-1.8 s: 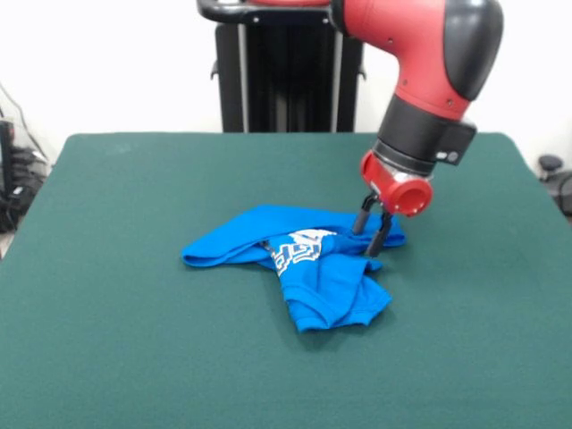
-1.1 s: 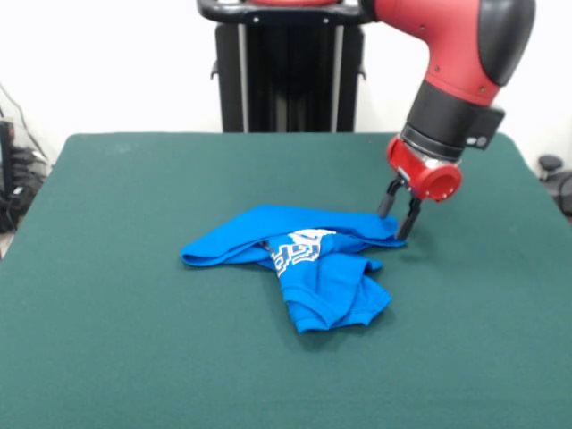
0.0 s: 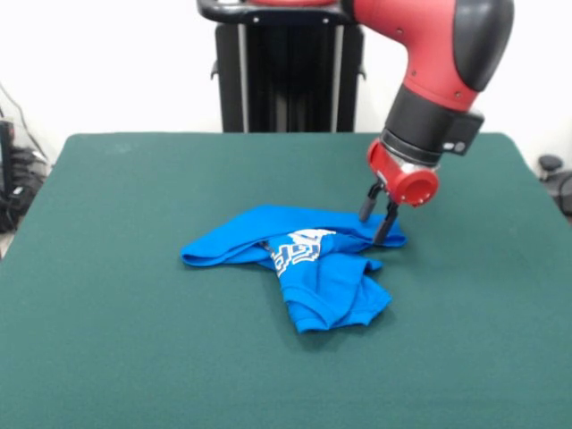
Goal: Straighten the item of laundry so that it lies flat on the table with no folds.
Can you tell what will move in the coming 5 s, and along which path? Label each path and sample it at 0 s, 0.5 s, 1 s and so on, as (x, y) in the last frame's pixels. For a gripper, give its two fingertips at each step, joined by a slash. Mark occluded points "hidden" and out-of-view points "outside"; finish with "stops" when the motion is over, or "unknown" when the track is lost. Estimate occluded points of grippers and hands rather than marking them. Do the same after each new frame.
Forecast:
gripper: (370, 240)/(359, 222) (361, 241)/(351, 224) (360, 242)/(350, 225) (367, 242)/(356, 225) (372, 243)/(361, 226) (372, 244)/(361, 227) (368, 250)/(357, 234) (365, 253)/(353, 237) (366, 254)/(354, 237) (365, 246)/(365, 246) (366, 246)/(366, 246)

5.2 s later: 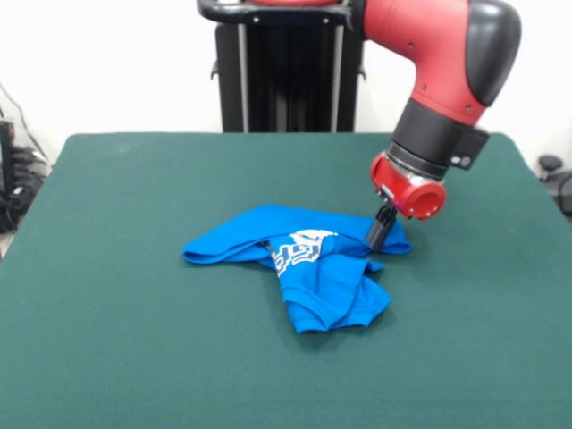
gripper: (366, 246)/(366, 246) (368, 246)/(368, 246) (368, 246)/(368, 246) (377, 256)/(364, 239) (378, 257)/(365, 240) (389, 256)/(374, 239) (414, 253)/(397, 237) (413, 253)/(396, 237) (412, 253)/(395, 237) (406, 254)/(390, 238) (405, 254)/(389, 238)

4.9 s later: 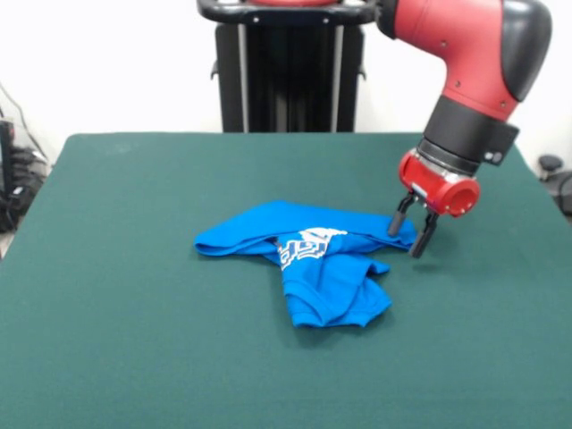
gripper: (406, 254)/(389, 238) (402, 255)/(386, 238) (399, 255)/(383, 238) (398, 255)/(382, 238) (398, 255)/(382, 238) (398, 254)/(382, 238) (399, 253)/(382, 237) (397, 252)/(380, 236) (394, 251)/(376, 234) (379, 240)/(379, 240) (379, 239)/(379, 239)

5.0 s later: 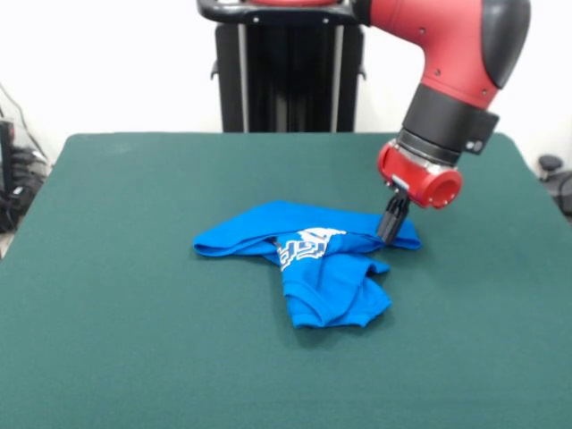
gripper: (379, 239)/(379, 239) (390, 248)/(372, 232) (395, 249)/(377, 233) (418, 250)/(403, 235) (420, 254)/(407, 239) (419, 254)/(407, 238) (418, 253)/(406, 238) (414, 253)/(403, 238) (408, 253)/(398, 237) (406, 250)/(395, 235) (402, 247)/(392, 232)

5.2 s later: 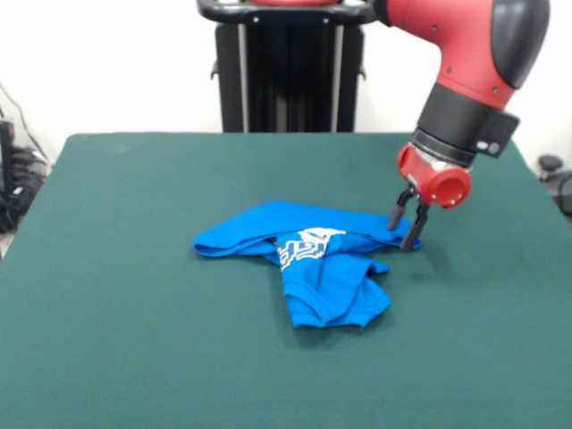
gripper: (398, 246)/(387, 231) (396, 246)/(385, 231) (395, 246)/(384, 231) (394, 248)/(383, 232) (381, 255)/(373, 239) (381, 255)/(372, 239) (388, 255)/(379, 239) (390, 255)/(380, 239) (390, 255)/(381, 239) (388, 246)/(388, 246) (394, 244)/(394, 244)

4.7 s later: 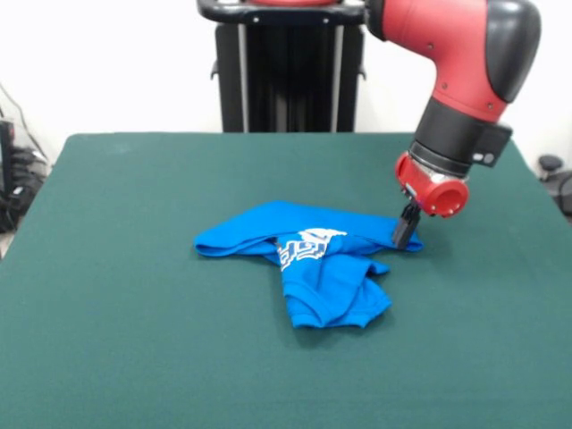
gripper: (390, 245)/(390, 245) (394, 244)/(394, 244) (396, 242)/(396, 242) (406, 201)/(406, 201) (414, 130)/(414, 130) (367, 138)/(358, 126) (341, 156)/(327, 141) (352, 160)/(337, 145) (364, 163)/(349, 148) (384, 170)/(370, 155) (402, 172)/(389, 158)

